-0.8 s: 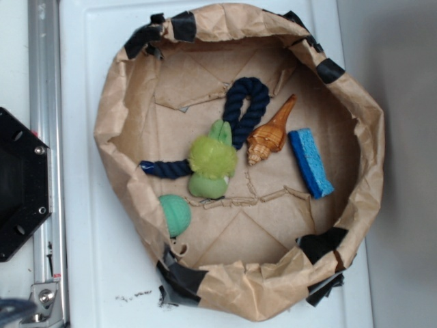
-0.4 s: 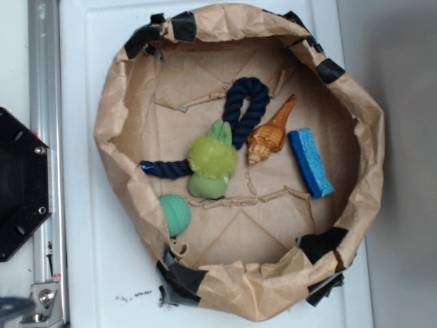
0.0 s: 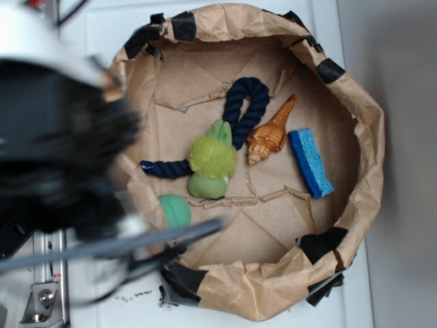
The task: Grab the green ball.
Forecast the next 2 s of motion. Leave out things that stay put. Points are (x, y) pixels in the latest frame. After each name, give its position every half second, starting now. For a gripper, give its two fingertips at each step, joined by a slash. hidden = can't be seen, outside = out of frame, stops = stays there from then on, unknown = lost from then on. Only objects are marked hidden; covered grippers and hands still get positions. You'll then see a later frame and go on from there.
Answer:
green ball: (171, 215) (170, 215) (169, 215) (174, 209) (180, 204)
black robot gripper: (109, 219)/(72, 143) (229, 210)/(180, 141) (195, 228)/(163, 179) (188, 231)/(161, 188) (211, 192)/(183, 148)

